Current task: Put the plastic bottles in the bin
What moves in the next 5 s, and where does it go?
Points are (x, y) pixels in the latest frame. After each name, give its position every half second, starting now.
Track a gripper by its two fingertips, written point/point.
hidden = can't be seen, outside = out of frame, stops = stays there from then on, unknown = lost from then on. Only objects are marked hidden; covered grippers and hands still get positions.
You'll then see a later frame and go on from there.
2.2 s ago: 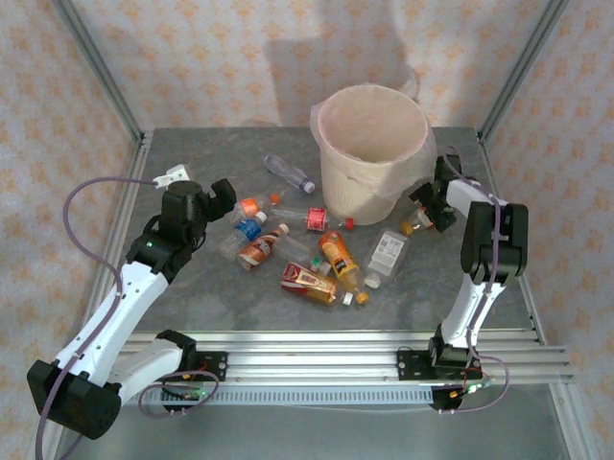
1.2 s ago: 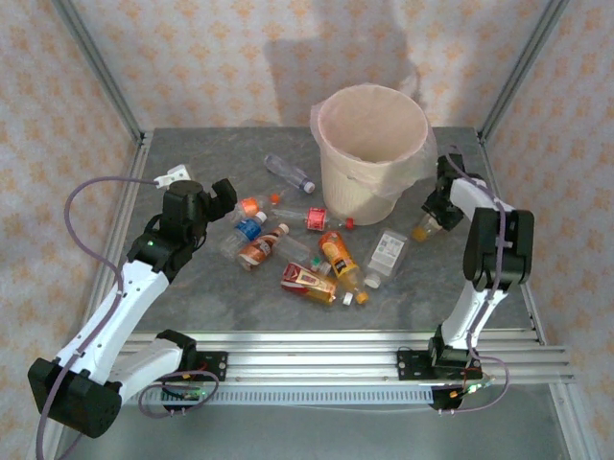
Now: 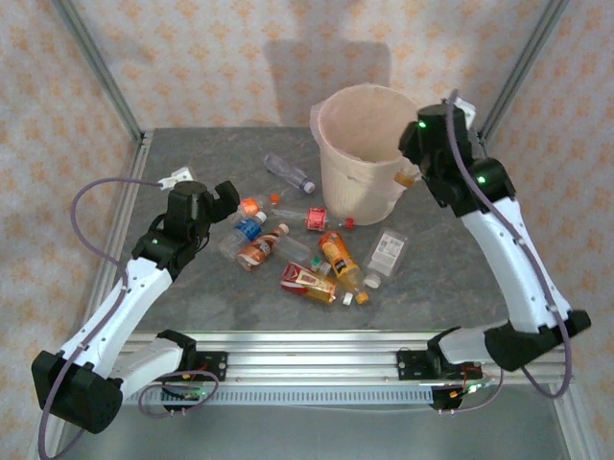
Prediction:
orange-label bottle with yellow cap: (423, 153) (385, 120) (377, 118) (372, 122) (372, 134) (373, 146) (374, 158) stops
left gripper: (227, 182)/(237, 200) (226, 184)/(236, 202) (226, 184)/(235, 202) (225, 184)/(235, 202) (225, 184)/(235, 202) (225, 184)/(235, 202) (225, 184)/(235, 202) (227, 186)/(237, 204) (231, 188)/(240, 206) (238, 186)/(247, 204) (241, 186)/(250, 204)
right gripper: (403, 148)/(429, 166) (363, 122)/(389, 131) (353, 120)/(382, 128) (349, 124)/(378, 130) (351, 138)/(379, 142) (350, 147)/(381, 150) (345, 147)/(385, 150) (360, 144)/(397, 151) (377, 153)/(409, 165) (384, 212)/(417, 230) (376, 235)/(411, 256)

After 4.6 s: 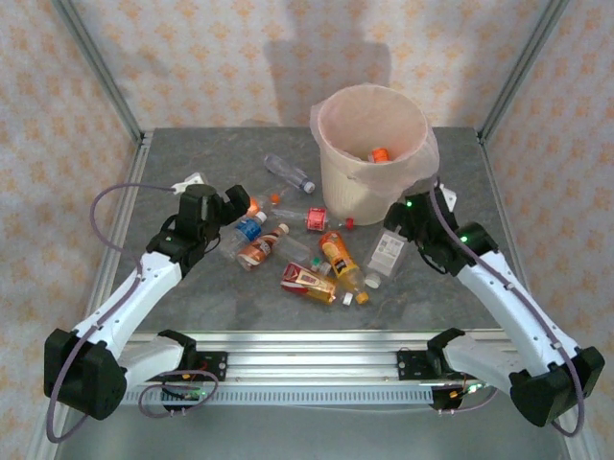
clear square bottle with white label: (386, 257) (386, 257) (386, 257) (388, 255) (399, 242) (422, 214) (444, 185) (427, 162) (401, 140) (374, 118) (367, 121)
right gripper: (386, 224)/(418, 243) (374, 238)/(410, 259) (362, 252)/(401, 275) (363, 257)/(400, 278) (372, 249)/(407, 269) (389, 225)/(424, 244) (407, 201)/(440, 219) (393, 178)/(426, 191) (371, 154)/(404, 163) (350, 131)/(382, 135) (344, 132)/(378, 135)

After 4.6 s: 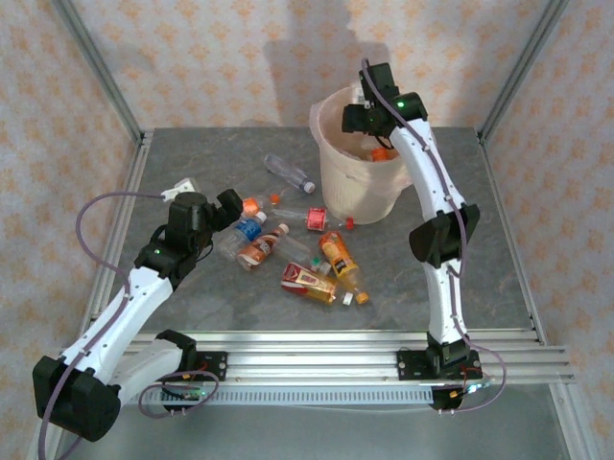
clear square bottle with white label: (368, 114) (367, 123) (365, 132) (365, 152) (366, 160) stops
left gripper: (231, 190)/(241, 208) (231, 190)/(241, 208) (231, 190)/(241, 209) (232, 192)/(241, 210) (234, 195)/(243, 214) (239, 198)/(247, 217) (243, 198)/(251, 217) (247, 196)/(254, 216) stops
right gripper: (345, 126)/(378, 129) (344, 134)/(378, 136) (342, 141)/(377, 143) (342, 146)/(379, 148) (359, 133)/(391, 137) (365, 168)/(396, 173) (354, 216)/(384, 217) (339, 265)/(367, 259) (326, 271)/(359, 261) (327, 266)/(359, 259) (337, 268)/(366, 261)

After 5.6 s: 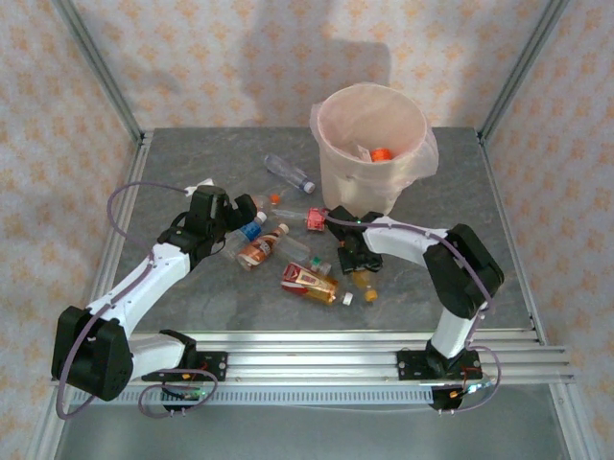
orange juice bottle: (356, 263) (363, 253) (355, 222) (347, 174) (356, 140) (365, 105) (361, 127) (355, 139) (349, 147) stops
left gripper: (247, 195)/(255, 214) (247, 194)/(255, 213) (246, 193)/(255, 212) (245, 192)/(254, 211) (245, 192)/(254, 210) (245, 191)/(253, 210) (245, 191)/(253, 210) (243, 191)/(252, 210) (240, 191)/(249, 210) (236, 191)/(246, 210) (230, 193)/(240, 211)
right gripper: (342, 269)/(369, 262) (349, 262)/(376, 254) (342, 235)/(369, 227) (335, 190)/(362, 183) (343, 153)/(371, 148) (352, 117)/(379, 113) (347, 139)/(375, 135) (340, 145)/(371, 141) (336, 140)/(369, 138) (326, 171)/(351, 162) (306, 239)/(323, 219)

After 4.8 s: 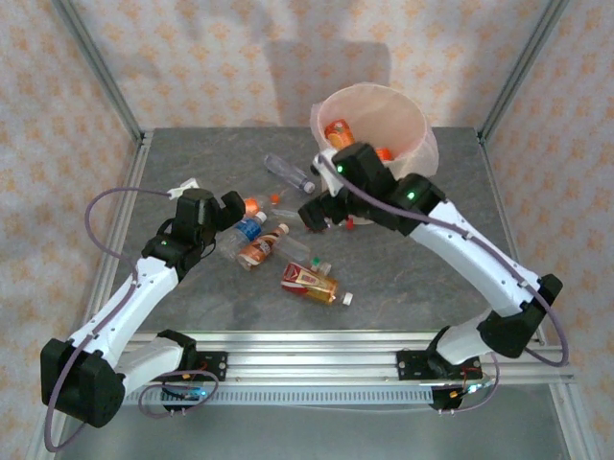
amber bottle with red and gold label: (314, 286) (314, 287) (314, 288) (313, 289) (309, 291) (307, 293) (303, 287) (303, 272) (318, 222) (342, 150) (383, 95)
left gripper: (234, 192)/(244, 210) (224, 195)/(234, 213) (214, 199)/(224, 215) (205, 201)/(216, 218) (205, 201)/(216, 218) (206, 201)/(217, 218) (206, 201)/(217, 218) (207, 201)/(218, 217) (212, 197)/(223, 213) (224, 191)/(234, 207) (232, 190)/(242, 208)
right gripper: (307, 227)/(324, 209) (305, 256)/(322, 233) (304, 285)/(319, 257) (301, 307)/(316, 276) (297, 307)/(312, 279) (293, 310)/(309, 282) (290, 302)/(306, 276) (290, 285)/(308, 262) (304, 234)/(327, 218) (326, 172)/(354, 161) (362, 113)/(390, 113)

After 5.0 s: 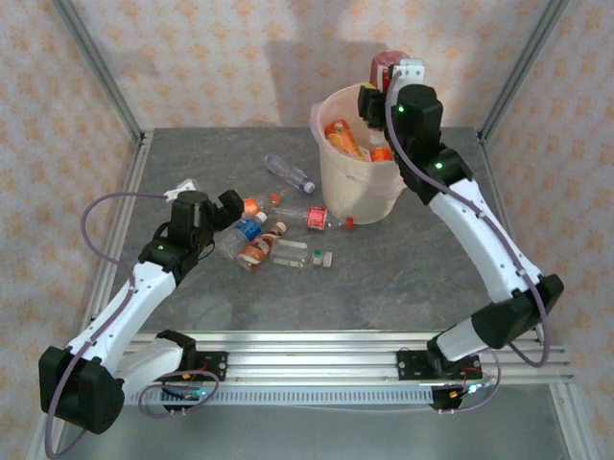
amber bottle with red and gold label: (383, 95) (374, 105) (371, 126) hidden hidden hidden hidden hidden (381, 153) stops
left gripper: (232, 190)/(242, 208) (233, 191)/(243, 209) (233, 189)/(243, 208) (233, 190)/(242, 208) (232, 193)/(242, 211) (231, 195)/(241, 213) (225, 196)/(235, 215) (218, 197)/(228, 216) stops
right gripper: (362, 113)/(390, 113) (357, 114)/(386, 115) (353, 132)/(382, 133) (349, 142)/(378, 144) (345, 147)/(376, 150) (341, 151)/(373, 155) (324, 194)/(349, 187) (304, 247)/(319, 225) (291, 274)/(302, 245) (288, 271)/(300, 244) (284, 267)/(298, 242)

